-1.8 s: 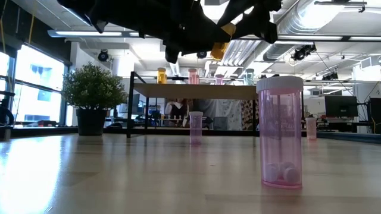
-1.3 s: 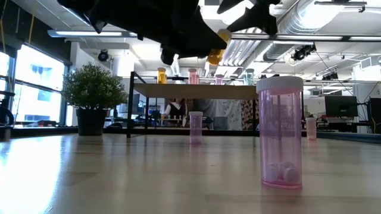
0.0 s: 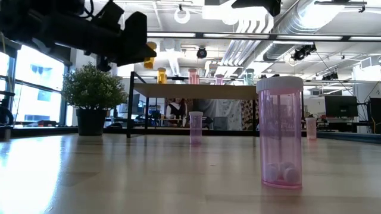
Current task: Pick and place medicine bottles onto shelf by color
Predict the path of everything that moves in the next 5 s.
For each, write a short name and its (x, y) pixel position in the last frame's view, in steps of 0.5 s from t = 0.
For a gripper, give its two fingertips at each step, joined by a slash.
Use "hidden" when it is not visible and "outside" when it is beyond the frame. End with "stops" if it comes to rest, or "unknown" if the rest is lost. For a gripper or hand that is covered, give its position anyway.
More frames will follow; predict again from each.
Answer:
amber pill bottle: (150, 55) (158, 56) (160, 62) (161, 68) (161, 67) (158, 71) (160, 72) (157, 74) stops
robot's left gripper: (150, 56)/(155, 54) (157, 56)/(162, 54) (160, 63)/(164, 62) (159, 68)/(164, 67) (162, 62)/(167, 61) (157, 64)/(163, 63) (159, 70)/(166, 70) (155, 71)/(161, 71) (154, 71)/(161, 71) (154, 72)/(161, 72) (151, 72)/(163, 73)
robot's right gripper: outside/(232, 8) outside/(233, 9) outside/(256, 3) outside stops

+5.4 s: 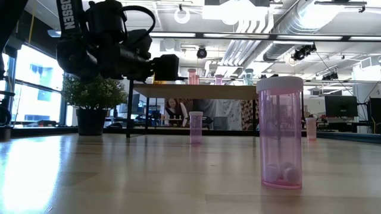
robot's left gripper: (151, 70)/(164, 71) (152, 65)/(165, 67) (151, 56)/(164, 57) (145, 29)/(158, 28) (138, 5)/(149, 7) (141, 5)/(149, 3) (138, 30)/(141, 23) (131, 48)/(130, 39) (131, 47)/(130, 38) (133, 34)/(129, 24) (134, 39)/(129, 28)
robot's right gripper: outside outside outside outside (268, 12)/(272, 21) (269, 37)/(271, 48) (253, 13)/(252, 28) (232, 24)/(232, 37) (217, 39)/(220, 53) (209, 30)/(214, 42) (213, 85)/(222, 92)

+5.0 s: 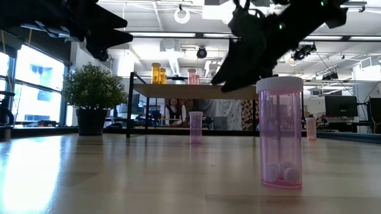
purple pill bottle: (196, 128) (196, 128) (196, 128) (196, 128) (196, 127) (199, 120) (209, 85) (220, 50) (225, 37) (221, 56) (218, 71)
robot's left gripper: (134, 39)/(129, 28) (134, 39)/(129, 29) (134, 39)/(129, 29) (134, 39)/(129, 29) (134, 41)/(129, 32) (134, 42)/(129, 34) (134, 44)/(133, 40) stops
robot's right gripper: (213, 85)/(222, 92) (210, 111)/(224, 113) (197, 120)/(212, 121) (189, 121)/(202, 124) (191, 121)/(199, 123) (192, 120)/(197, 121) (188, 89)/(192, 91) (210, 40)/(214, 42) (226, 34)/(230, 36) (219, 59)/(223, 60) (214, 69)/(218, 70)

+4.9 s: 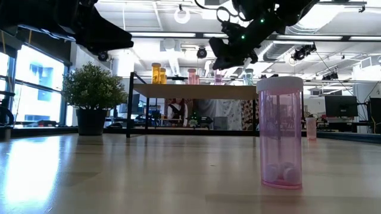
robot's right gripper: (214, 69)/(218, 70) (216, 72)/(221, 73) (217, 76)/(221, 77) (217, 77)/(221, 77) (216, 78)/(222, 79) (214, 75)/(222, 76) (212, 64)/(220, 66) (213, 48)/(220, 49) (236, 45)/(244, 47) (271, 48)/(280, 48) (288, 71)/(298, 73)

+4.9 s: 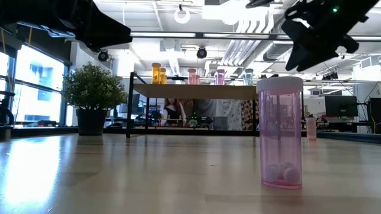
robot's left gripper: (133, 39)/(132, 34) (134, 53)/(135, 50) (135, 62)/(136, 60) (133, 65)/(134, 63) (134, 61)/(134, 58) stops
robot's right gripper: (287, 70)/(297, 71) (260, 45)/(267, 54) (220, 27)/(224, 34) (190, 36)/(195, 42) (165, 44)/(170, 49) (164, 55)/(169, 60) (164, 68)/(169, 72) (164, 68)/(170, 72) (164, 69)/(169, 72) (163, 74)/(168, 77) (162, 75)/(168, 78)

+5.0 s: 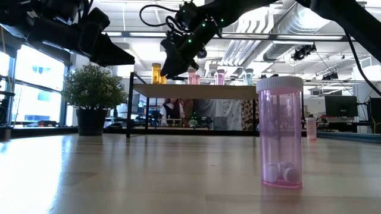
robot's left gripper: (134, 61)/(134, 59) (137, 59)/(137, 57) (142, 61)/(144, 60) (148, 67)/(151, 66) (153, 70)/(157, 69) (155, 72)/(158, 71) (149, 60)/(152, 60) (130, 54)/(132, 53) (125, 58)/(126, 57) stops
robot's right gripper: (162, 75)/(168, 78) (163, 68)/(169, 71) (167, 54)/(172, 57) (174, 54)/(178, 56) (174, 55)/(179, 57) (174, 55)/(179, 57) (174, 56)/(179, 58) (179, 69)/(184, 69) (178, 81)/(186, 80) (169, 69)/(178, 69) (169, 71)/(178, 72)

